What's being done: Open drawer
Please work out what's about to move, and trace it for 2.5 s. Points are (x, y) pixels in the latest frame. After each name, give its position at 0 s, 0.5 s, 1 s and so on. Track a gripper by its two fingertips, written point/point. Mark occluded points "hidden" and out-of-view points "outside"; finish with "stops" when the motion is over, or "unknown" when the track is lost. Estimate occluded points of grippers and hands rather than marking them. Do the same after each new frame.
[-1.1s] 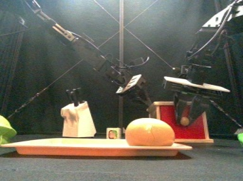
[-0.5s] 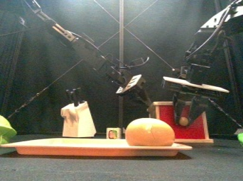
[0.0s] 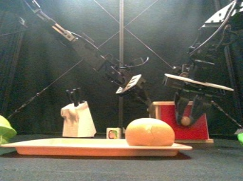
red wooden drawer: (183, 122) (187, 121) (191, 121) (195, 121) stops
robot's right gripper: (178, 119)/(193, 123) (185, 119)/(201, 123) (192, 118)/(210, 123) (194, 116)/(213, 121) (193, 117)/(215, 123) (186, 111)/(218, 120)

